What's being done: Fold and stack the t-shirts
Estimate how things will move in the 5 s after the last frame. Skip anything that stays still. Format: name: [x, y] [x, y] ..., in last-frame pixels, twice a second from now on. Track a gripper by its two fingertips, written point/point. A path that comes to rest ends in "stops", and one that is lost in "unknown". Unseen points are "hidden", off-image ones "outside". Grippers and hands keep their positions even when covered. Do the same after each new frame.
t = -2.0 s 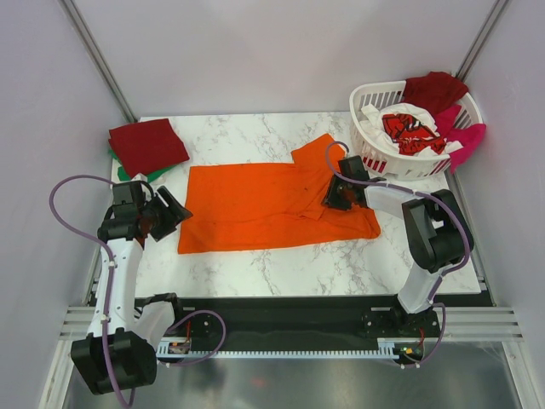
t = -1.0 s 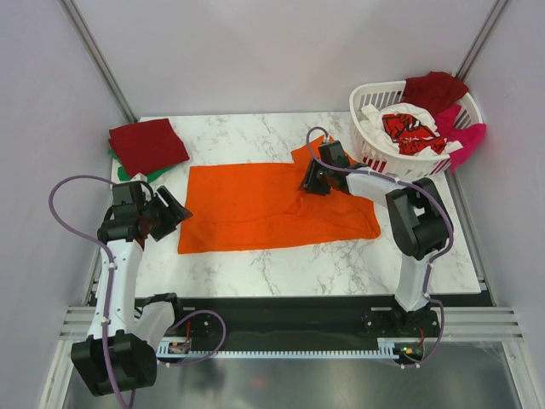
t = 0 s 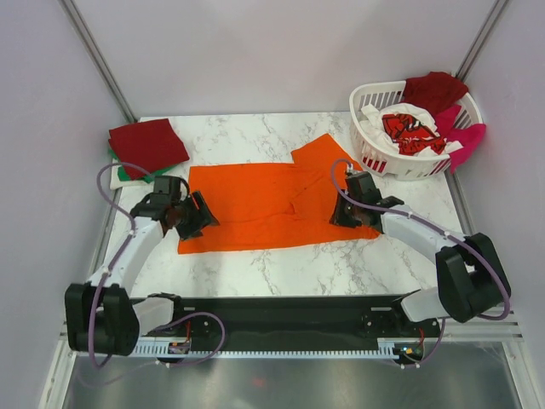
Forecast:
orange t-shirt: [279, 204] [281, 213] [284, 223] stops
robot's left gripper: [202, 232]/[218, 223] [214, 243]/[227, 234] [216, 271]/[230, 260] [190, 197]/[212, 187] [187, 183]/[200, 176] [190, 185]/[200, 181] [199, 183]/[199, 183] [190, 187]/[190, 187] [180, 186]/[198, 180] [190, 190]/[200, 187] [193, 189]/[193, 189]
robot's right gripper: [331, 221]/[334, 222] [343, 234]/[346, 235] [345, 256]/[352, 260] [345, 214]/[366, 222] [346, 220]/[368, 226] stops

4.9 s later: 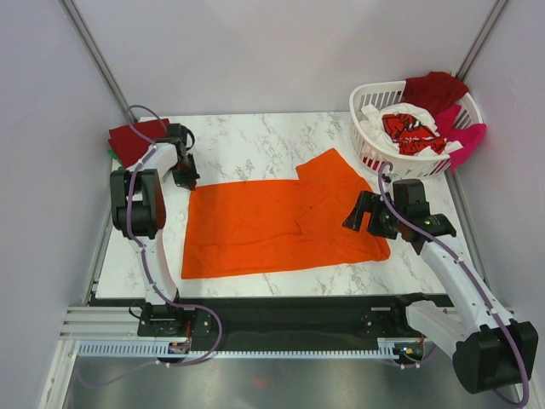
orange t-shirt: [283, 223] [278, 224] [278, 225] [278, 225] [278, 225] [278, 222] [278, 221] [276, 229] [276, 238] stops
robot's left gripper: [194, 189]/[194, 189] [180, 190]/[180, 190] [187, 196]/[187, 196] [190, 193]/[190, 193] [190, 190]/[190, 190] [194, 183]/[194, 183] [187, 183]/[187, 183] [179, 200]/[179, 200] [177, 219]/[177, 219] [184, 235]/[188, 233] [171, 230]/[190, 223]
robot's right gripper: [344, 224]/[367, 229] [318, 170]/[342, 176] [311, 145]/[332, 147] [322, 151]/[327, 151] [325, 150]/[325, 150] [327, 128]/[327, 128] [338, 156]/[338, 156] [345, 170]/[345, 170] [351, 190]/[351, 190] [355, 214]/[363, 215] [346, 219]/[374, 224]

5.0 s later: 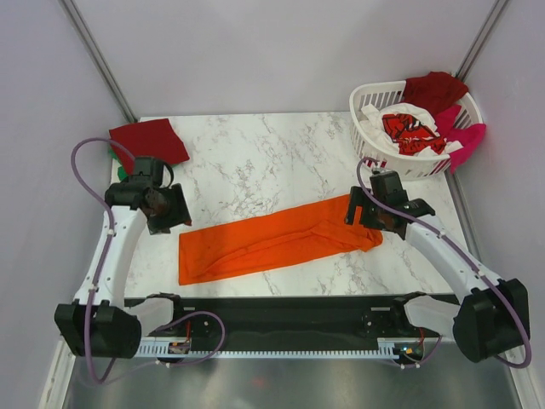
orange t-shirt: [278, 240] [278, 240] [260, 217] [258, 211] [258, 209] [258, 208] [259, 204] [270, 193] stops
robot's left gripper: [171, 230]/[190, 223] [194, 241]/[209, 238] [210, 251]/[220, 250] [256, 265]/[271, 262] [238, 230]/[256, 227] [207, 237]/[224, 234] [204, 242]/[219, 240] [218, 245]/[231, 242] [222, 252]/[239, 248] [229, 256]/[241, 253] [239, 255]/[239, 255]
robot's right gripper: [346, 219]/[374, 224] [335, 222]/[360, 228] [287, 154]/[307, 160] [267, 131]/[281, 137] [285, 134]/[303, 139] [282, 182]/[297, 186] [285, 164]/[286, 164] [295, 146]/[311, 151] [293, 205]/[310, 208] [289, 240]/[305, 242] [287, 265]/[303, 265]

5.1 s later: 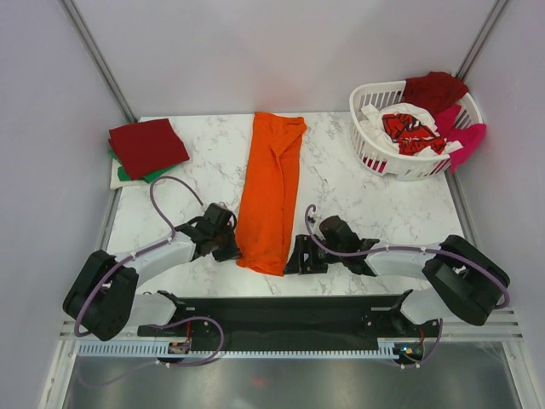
orange t-shirt: [271, 193] [271, 193] [271, 193] [271, 193] [272, 201] [274, 205] [273, 194] [273, 181] stops
robot's left gripper: [240, 255]/[240, 255] [243, 258]/[243, 258] [243, 259]/[243, 259] [243, 259]/[243, 259] [246, 273]/[246, 273] [251, 277]/[251, 277] [259, 248]/[259, 248] [254, 221]/[254, 221] [250, 202]/[250, 202] [249, 198]/[249, 198] [240, 186]/[257, 178]
robot's right gripper: [284, 272]/[298, 272] [276, 280]/[286, 280] [289, 270]/[300, 270] [285, 267]/[290, 267] [303, 273]/[303, 273] [308, 274]/[308, 274] [300, 242]/[300, 242] [305, 203]/[305, 203] [299, 188]/[299, 188] [298, 185]/[298, 185] [289, 151]/[307, 152]

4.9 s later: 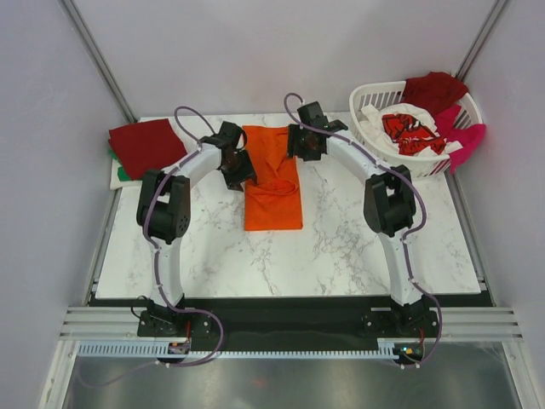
robot's left gripper: [243, 189]/[257, 183] [231, 169]/[247, 162] [225, 199]/[240, 196] [213, 201]/[226, 200] [212, 208]/[223, 207] [227, 201]/[235, 200] [247, 191]/[252, 190] [248, 194]/[252, 193] [242, 189]/[246, 188] [252, 218]/[256, 217] [250, 227]/[253, 226]
robot's right gripper: [288, 157]/[305, 159] [300, 165]/[306, 166] [270, 194]/[271, 194] [268, 183]/[269, 183] [280, 171]/[281, 171] [285, 171]/[285, 171] [289, 184]/[289, 184] [291, 185]/[291, 185] [296, 182]/[296, 182] [298, 224]/[298, 224] [299, 232]/[299, 232]

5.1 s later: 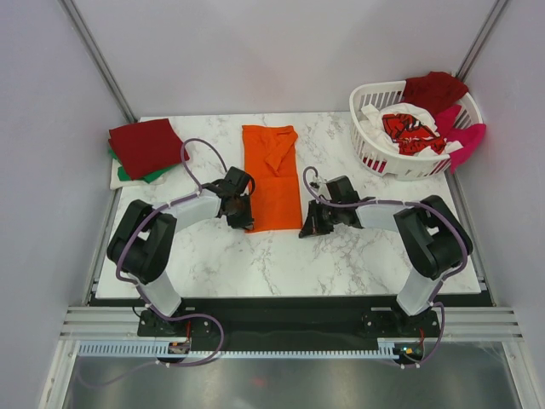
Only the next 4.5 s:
robot's left gripper: [249, 228]/[252, 227] [250, 227]/[253, 227] [250, 228]/[252, 228] [249, 233]/[251, 233] [241, 227]/[257, 224] [234, 235]/[249, 232] [233, 239]/[247, 236] [231, 244]/[250, 241] [234, 236]/[249, 233] [243, 232]/[249, 230]
robot's right gripper: [300, 235]/[300, 235] [291, 219]/[291, 219] [297, 224]/[297, 224] [318, 234]/[320, 234] [310, 241]/[324, 242] [298, 233]/[307, 235] [299, 233]/[300, 234] stops

